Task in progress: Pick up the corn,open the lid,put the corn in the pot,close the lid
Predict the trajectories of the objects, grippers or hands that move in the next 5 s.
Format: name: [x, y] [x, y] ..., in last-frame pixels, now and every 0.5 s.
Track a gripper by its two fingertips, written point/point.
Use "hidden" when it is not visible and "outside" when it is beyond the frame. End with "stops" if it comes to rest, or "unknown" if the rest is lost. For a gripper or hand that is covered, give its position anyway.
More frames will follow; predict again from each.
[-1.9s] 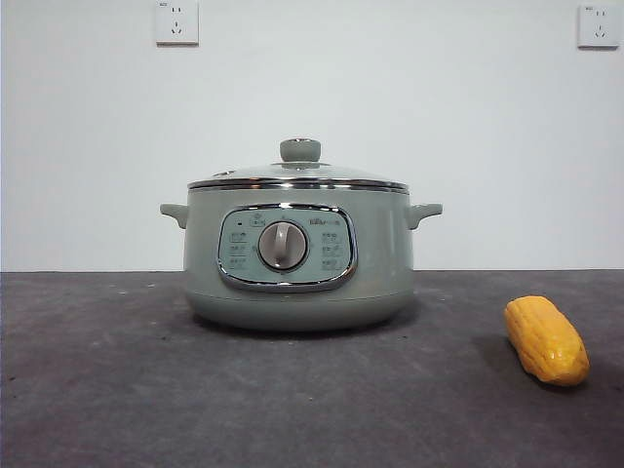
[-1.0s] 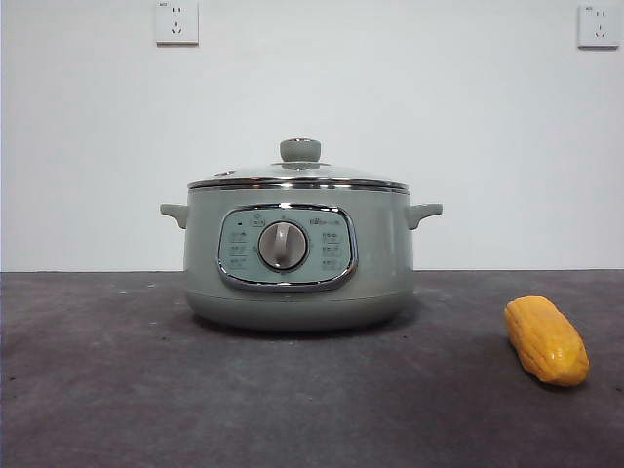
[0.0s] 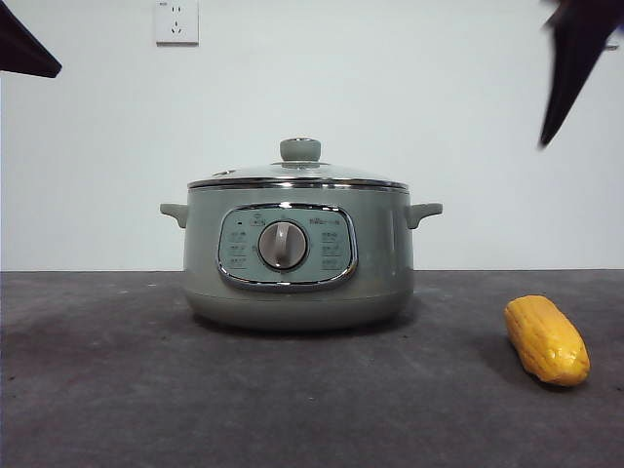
yellow corn cob: [546, 341] [546, 341] [547, 340] [566, 300] [593, 215] [620, 115] [618, 112] [618, 112] [618, 112] [618, 112] [561, 101]
glass pot lid with knob: [298, 171] [298, 171] [298, 171] [298, 171] [298, 171] [298, 171] [298, 171] [298, 171] [298, 171] [298, 154] [241, 73]
left gripper: [56, 76]/[61, 66] [57, 85]/[64, 76] [54, 95]/[61, 86] [82, 49]/[89, 41] [140, 46]/[169, 26] [235, 97]/[296, 69] [270, 157]/[336, 146] [281, 157]/[319, 154] [283, 158]/[321, 155] [285, 132]/[323, 130] [225, 48]/[262, 44]
right gripper: [542, 147]/[622, 161] [501, 309]/[612, 325] [506, 336]/[598, 344] [533, 303]/[602, 302] [579, 223]/[613, 218] [622, 128]/[622, 122] [622, 125]/[622, 119] [622, 125]/[622, 119] [622, 125]/[622, 119] [622, 125]/[622, 119] [547, 108]/[585, 101]

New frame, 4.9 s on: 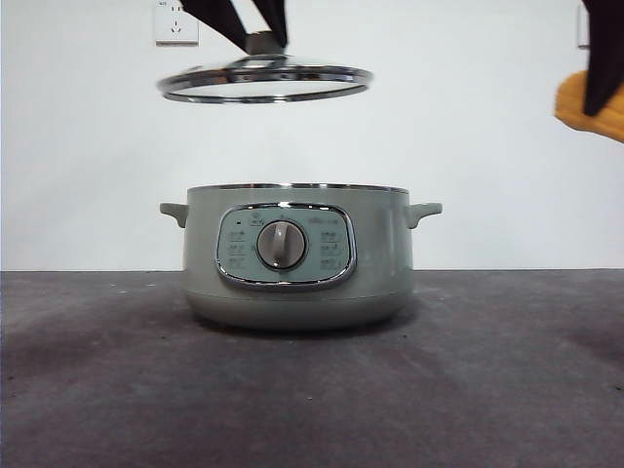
yellow corn cob: [601, 106] [412, 80] hidden hidden hidden hidden hidden hidden hidden hidden hidden
glass pot lid with knob: [265, 76] [148, 59] [99, 38] [81, 31] [84, 33] [119, 32] [226, 98] [272, 149] [294, 168] stops
left gripper: [248, 52]/[285, 47] [139, 32]/[177, 32] outside outside outside outside [211, 71]/[249, 70] [259, 130]/[295, 129] [280, 151]/[317, 150] [283, 155]/[320, 154] [279, 162]/[333, 162]
right gripper: [589, 116]/[622, 109] [385, 79]/[436, 73] [311, 195]/[356, 196] [281, 238]/[324, 243] [276, 208]/[324, 214] [339, 44]/[369, 48] outside outside outside outside outside

